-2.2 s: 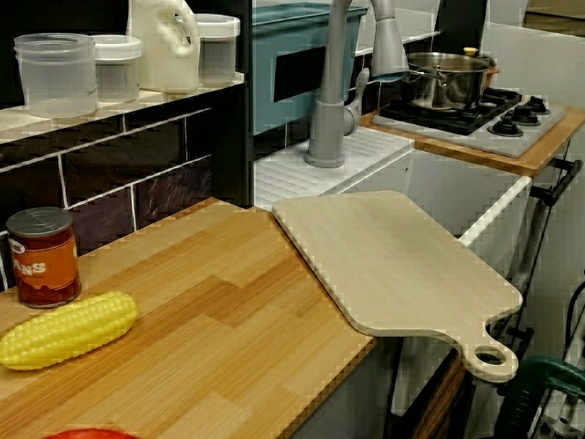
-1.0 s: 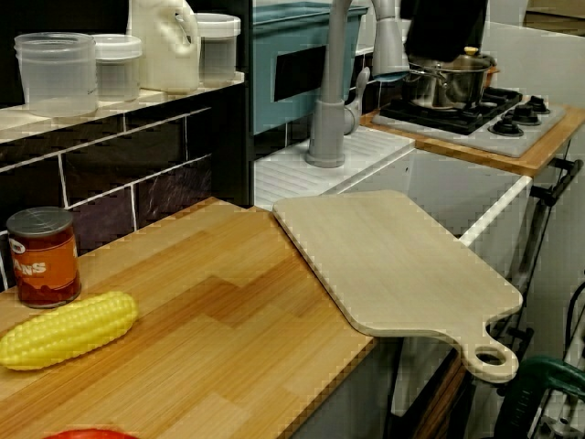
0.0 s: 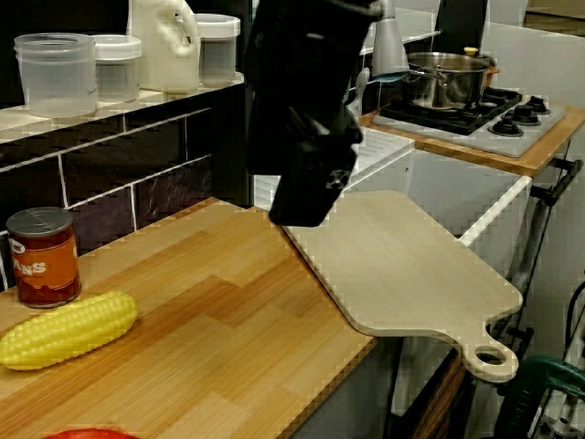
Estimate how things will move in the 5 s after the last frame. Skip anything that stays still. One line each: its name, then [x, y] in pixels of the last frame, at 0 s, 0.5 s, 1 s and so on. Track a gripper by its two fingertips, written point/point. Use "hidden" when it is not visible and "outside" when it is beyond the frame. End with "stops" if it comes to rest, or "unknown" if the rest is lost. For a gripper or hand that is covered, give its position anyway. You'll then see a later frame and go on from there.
yellow toy corn cob: [69, 331] [69, 331] [69, 331] [69, 331] [69, 331] [68, 331] [64, 330] [61, 329] [59, 329] [63, 330] [91, 332]
can of beans with orange label: [44, 257] [44, 257] [44, 257] [44, 257] [44, 257] [42, 257] [33, 258] [25, 260] [20, 261] [17, 262] [23, 262]
black robot gripper: [294, 224]/[268, 174] [249, 246]/[223, 198] [203, 268]/[179, 223] [168, 289]/[143, 246] [140, 311]/[113, 269] [115, 330]/[85, 289] [98, 336]/[68, 296] [82, 343]/[51, 304] [72, 343]/[47, 307] [71, 343]/[52, 309] [101, 345]/[81, 310]

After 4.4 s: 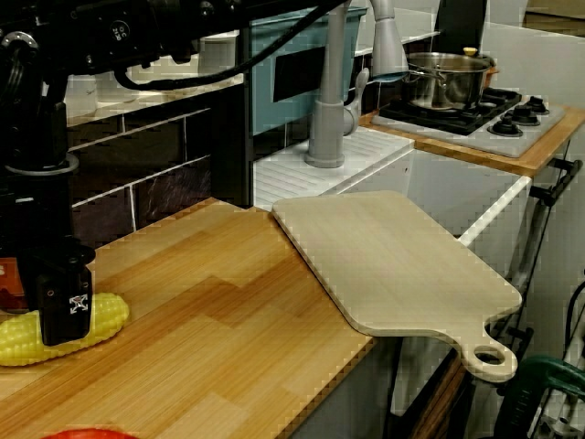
yellow toy corn cob: [58, 330] [86, 331] [119, 319] [161, 288] [203, 256] [228, 242] [241, 224] [259, 215] [280, 212] [299, 211] [325, 208]
black robot gripper: [65, 342]/[46, 309] [95, 344]/[75, 310] [130, 332]/[111, 298] [173, 299]/[155, 264] [215, 266]/[199, 230] [236, 252]/[227, 218] [238, 233]/[243, 202] [250, 220]/[267, 195] [267, 213]/[296, 195] [282, 208]/[319, 197] [306, 202]/[346, 196]

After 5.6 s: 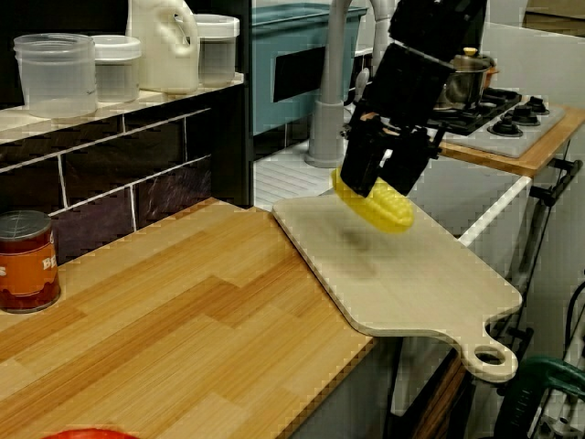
yellow toy corn cob: [372, 199] [373, 209] [373, 218] [374, 226] [372, 228] stops
black robot gripper: [354, 192]/[393, 190] [354, 202]/[393, 200] [355, 212]/[393, 209] [355, 219]/[393, 217] [352, 219]/[394, 219] [349, 219]/[396, 222] [335, 208]/[383, 208] [319, 194]/[368, 190] [283, 201]/[332, 193] [252, 210]/[302, 198] [267, 210]/[312, 193]

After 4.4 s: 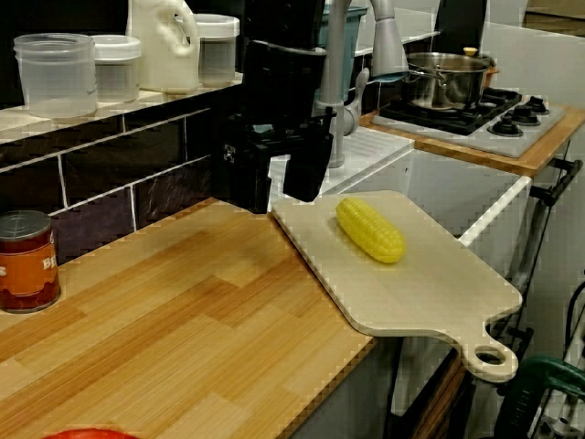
black robot gripper: [250, 210]/[300, 198] [264, 210]/[310, 194] [278, 205]/[318, 186] [290, 192]/[323, 172] [303, 179]/[327, 158] [315, 167]/[332, 144] [323, 155]/[336, 131] [310, 140]/[325, 118] [298, 126]/[314, 106] [282, 112]/[301, 93] [265, 99]/[287, 80]

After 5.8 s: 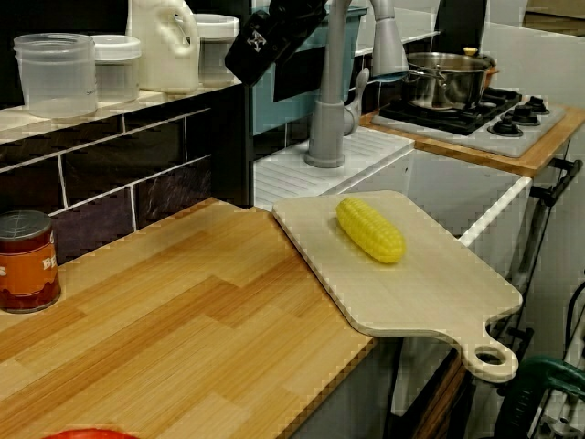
black robot gripper: [238, 78]/[265, 60] [221, 73]/[251, 56] [204, 69]/[238, 51] [189, 65]/[225, 47] [181, 63]/[217, 43] [174, 62]/[208, 39] [176, 67]/[211, 42] [180, 73]/[217, 46] [181, 71]/[223, 47] [181, 70]/[230, 48] [182, 69]/[236, 49]

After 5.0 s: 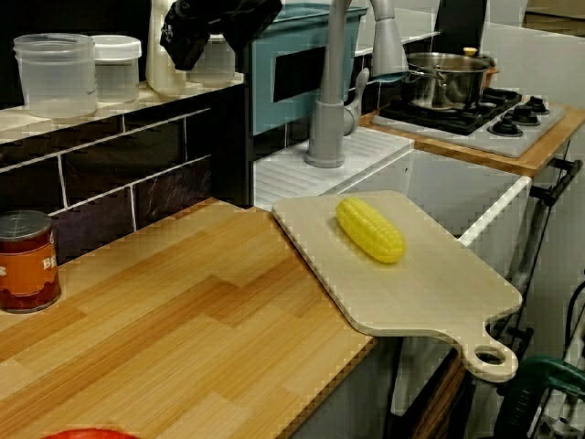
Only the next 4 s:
black robot gripper: [182, 69]/[236, 49] [184, 62]/[240, 45] [182, 57]/[241, 44] [176, 56]/[235, 47] [169, 55]/[229, 49] [166, 66]/[224, 59] [162, 77]/[220, 68] [158, 85]/[215, 76] [154, 91]/[209, 81]

